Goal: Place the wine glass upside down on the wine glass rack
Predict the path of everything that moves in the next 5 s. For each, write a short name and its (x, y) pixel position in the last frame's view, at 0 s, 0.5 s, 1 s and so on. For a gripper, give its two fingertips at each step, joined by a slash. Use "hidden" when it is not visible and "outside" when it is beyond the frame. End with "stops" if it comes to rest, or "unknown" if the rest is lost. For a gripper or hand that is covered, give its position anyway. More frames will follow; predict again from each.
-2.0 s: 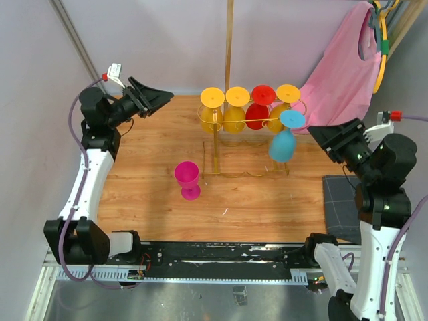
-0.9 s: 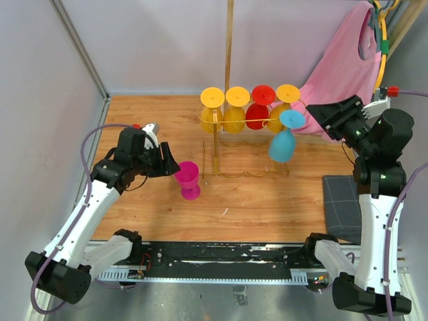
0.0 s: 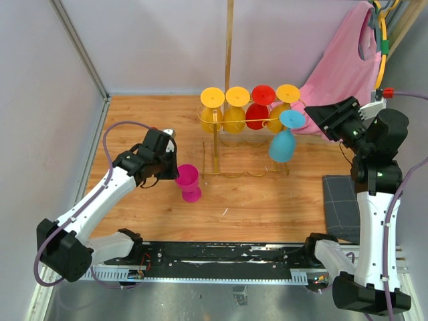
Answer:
magenta wine glass: (188, 182) (198, 177) (224, 176) (198, 123) (184, 93) (175, 82) (171, 80) (171, 80) (175, 74) (244, 37) (295, 80)
robot's left gripper: (176, 174)/(178, 174) (182, 169)/(182, 169) (210, 163)/(210, 163) (188, 114)/(188, 114) (176, 90)/(176, 90) (169, 79)/(169, 79) (165, 78)/(165, 78) (166, 79)/(166, 79) (173, 82)/(159, 81) (172, 92)/(159, 91) (173, 93)/(161, 92)
robot's right gripper: (307, 108)/(312, 115) (307, 108)/(312, 115) (306, 108)/(311, 115) (304, 101)/(307, 106) (266, 88)/(264, 88) (233, 81)/(224, 79) (218, 75)/(208, 74) (213, 75)/(212, 75) (215, 75)/(214, 75) (269, 52)/(268, 52) (298, 81)/(299, 80)

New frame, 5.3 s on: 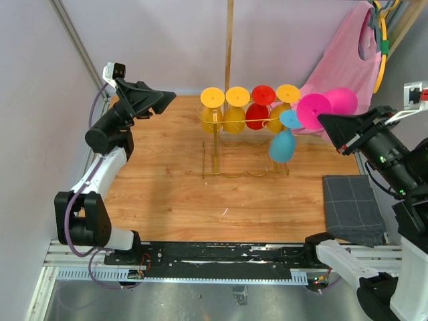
magenta wine glass: (327, 107) (314, 158) (282, 169) (267, 159) (265, 146) (265, 140) (264, 137) (265, 134) (264, 138) (266, 141) (266, 142)
robot's right gripper: (320, 113)/(321, 113) (311, 159)/(311, 160) (280, 165)/(280, 165) (277, 147)/(277, 147) (276, 133)/(276, 133) (276, 127)/(276, 127) (274, 125)/(274, 126) (274, 120)/(274, 120) (272, 116)/(272, 121) (272, 113)/(273, 122) (272, 117)/(274, 127)

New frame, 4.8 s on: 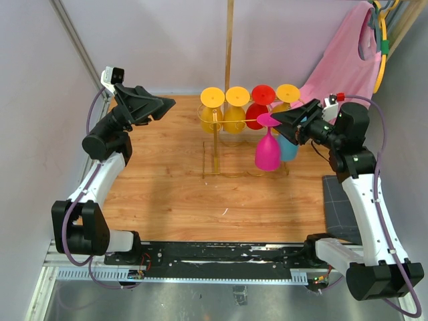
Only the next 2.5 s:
robot's left gripper: (174, 100)/(162, 99) (174, 101)/(163, 100) (174, 101)/(163, 100) (174, 101)/(163, 100) (177, 102)/(172, 101) (169, 107)/(175, 104)
robot's right gripper: (272, 115)/(274, 125) (272, 118)/(274, 129) (272, 121)/(275, 132) (274, 123)/(277, 133) (280, 118)/(288, 129) (280, 122)/(294, 131)

